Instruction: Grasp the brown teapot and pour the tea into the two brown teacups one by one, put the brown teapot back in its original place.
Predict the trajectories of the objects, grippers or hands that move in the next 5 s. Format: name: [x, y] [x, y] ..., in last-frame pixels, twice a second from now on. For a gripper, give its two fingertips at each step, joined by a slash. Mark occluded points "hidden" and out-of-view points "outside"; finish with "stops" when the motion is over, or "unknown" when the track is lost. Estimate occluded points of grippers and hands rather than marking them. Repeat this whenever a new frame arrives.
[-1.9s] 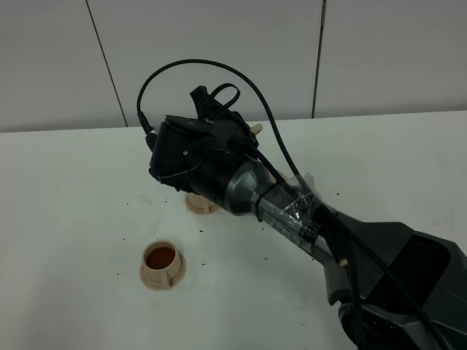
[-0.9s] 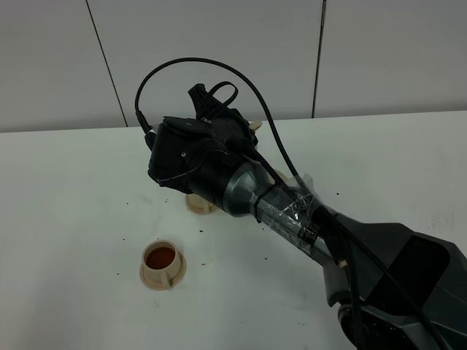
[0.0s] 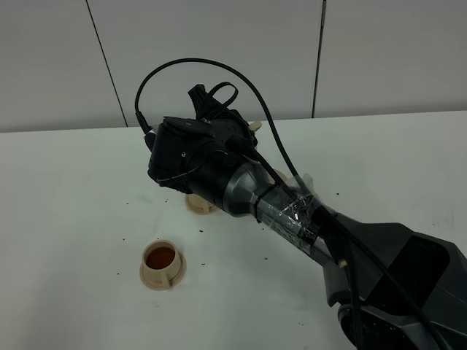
brown teapot: [228, 151] [228, 151] [227, 152] [224, 154] [220, 158] [215, 163] [210, 163] [212, 158] [207, 156] [209, 158] [220, 166]
black robot gripper: [250, 131]/[259, 145] [250, 131]/[259, 145] [250, 132]/[258, 147] [248, 136]/[258, 152] [246, 145]/[259, 162] [243, 154]/[261, 170] [241, 154]/[263, 172] [244, 148]/[268, 169] [240, 146]/[265, 170] [242, 148]/[267, 171] [250, 155]/[277, 177]

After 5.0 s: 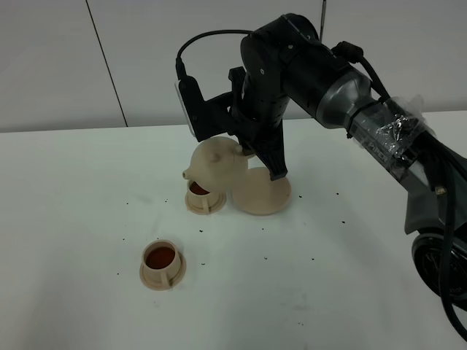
brown teapot: [220, 165] [222, 182] [227, 196] [231, 195] [243, 187] [252, 185] [258, 175] [263, 173] stops
black robot gripper: [250, 154]/[277, 176] [252, 169]/[280, 190] [256, 180]/[283, 200] [260, 180]/[286, 199] [272, 175]/[297, 193] [281, 175]/[301, 191] [287, 169]/[304, 184] [292, 168]/[307, 183] stops

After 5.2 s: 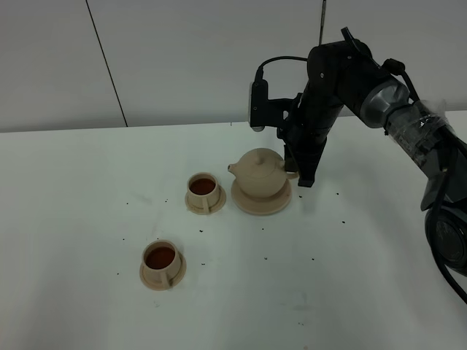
brown teapot: [263, 173] [261, 174] [262, 173] [263, 185] [263, 185] [261, 181] [260, 182] [259, 182] [262, 182] stops
black robot gripper: [291, 170]/[305, 184] [289, 171]/[303, 185] [290, 170]/[304, 184] [292, 180]/[306, 194] [291, 181]/[305, 194] [289, 177]/[303, 191] [287, 179]/[302, 193] [287, 180]/[300, 194] [287, 181]/[299, 194] [290, 182]/[302, 193] [287, 174]/[299, 183]

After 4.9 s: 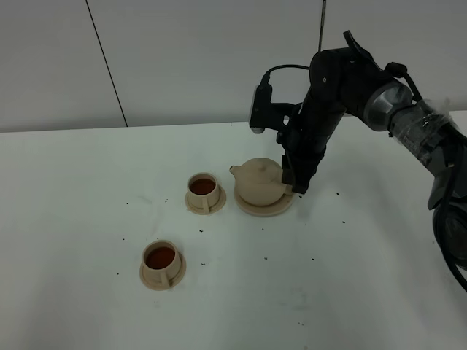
black robot gripper: [287, 182]/[299, 191] [283, 131]/[297, 142] [285, 78]/[293, 89] [326, 13]/[331, 25] outside outside outside outside outside outside outside

